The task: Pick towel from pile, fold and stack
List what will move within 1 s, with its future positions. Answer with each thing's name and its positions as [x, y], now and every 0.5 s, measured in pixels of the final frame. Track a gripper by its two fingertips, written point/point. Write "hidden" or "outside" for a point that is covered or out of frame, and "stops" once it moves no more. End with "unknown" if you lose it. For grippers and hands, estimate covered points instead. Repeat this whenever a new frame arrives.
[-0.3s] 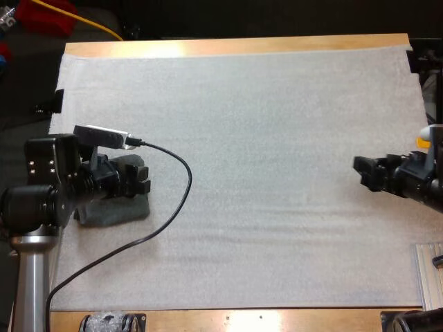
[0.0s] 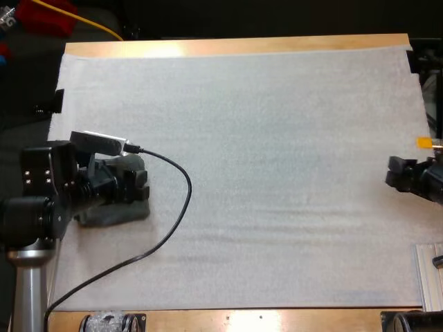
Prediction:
robot's left gripper: [117, 169]/[145, 169] [98, 213]/[130, 217] [89, 294]/[122, 302]
robot's right gripper: [395, 166]/[432, 157] [429, 202]/outside outside

